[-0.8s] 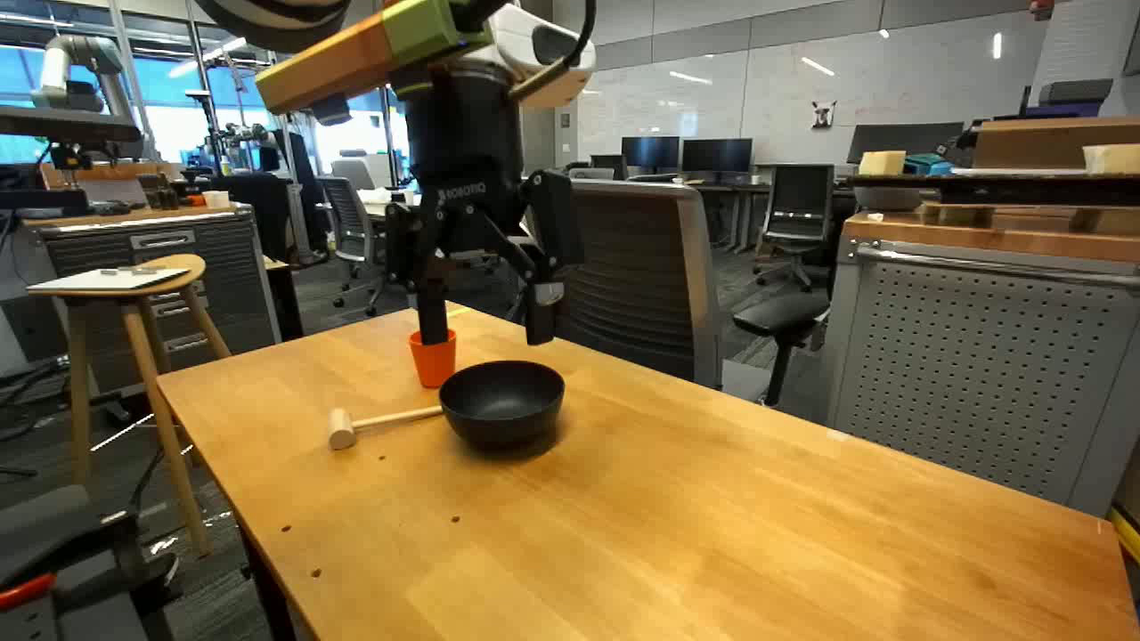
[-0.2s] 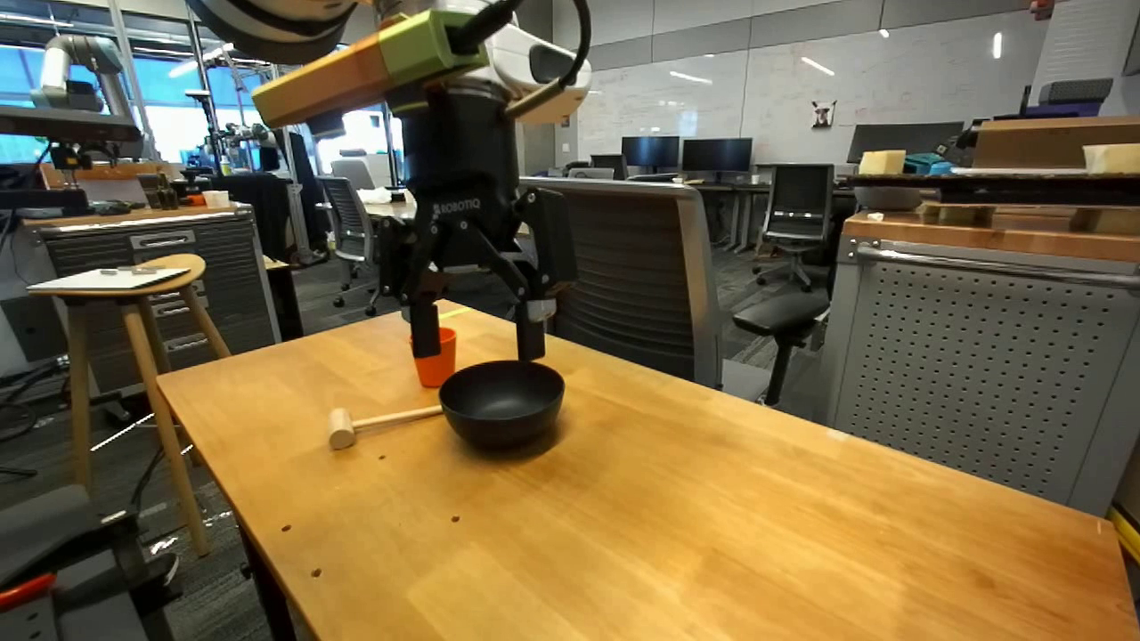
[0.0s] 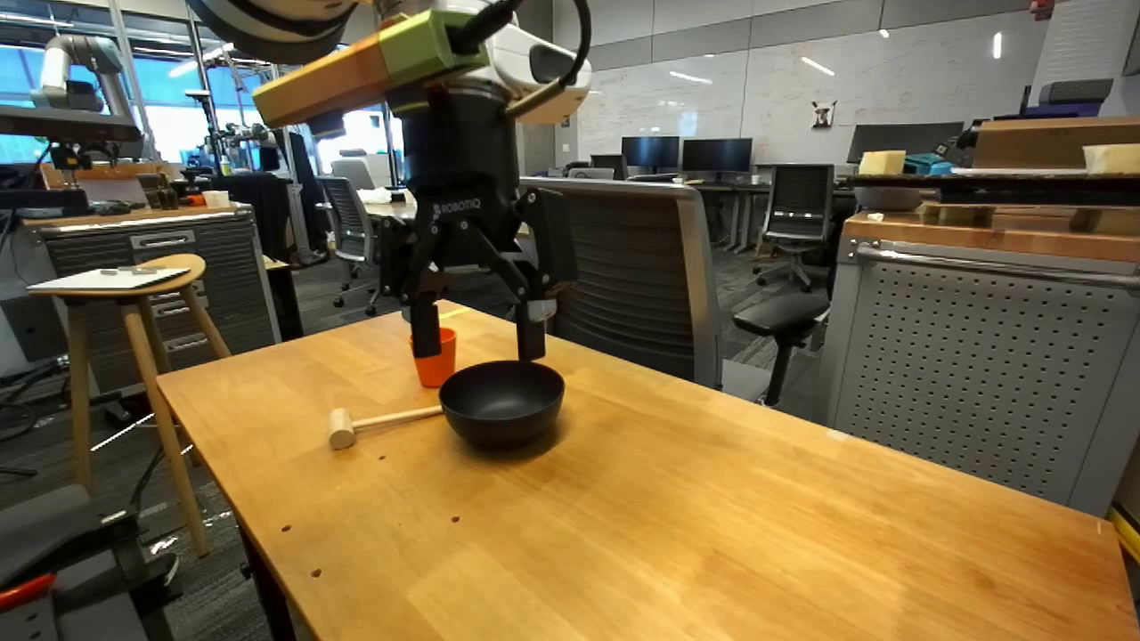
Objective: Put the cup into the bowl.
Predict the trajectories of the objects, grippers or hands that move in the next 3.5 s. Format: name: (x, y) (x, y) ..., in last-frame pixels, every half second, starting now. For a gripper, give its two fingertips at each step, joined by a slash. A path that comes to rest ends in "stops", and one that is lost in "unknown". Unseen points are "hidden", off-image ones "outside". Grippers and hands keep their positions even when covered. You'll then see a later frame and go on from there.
orange plastic cup: (433, 358) (433, 358) (433, 358) (433, 358) (433, 358) (434, 355) (469, 339) (494, 364)
gripper: (532, 358)/(434, 358) (504, 314)/(432, 308) (475, 306)/(416, 304) (486, 340)/(432, 338) (481, 350)/(440, 346) (452, 363)/(442, 360) (494, 335)/(491, 335) (528, 369)/(525, 368)

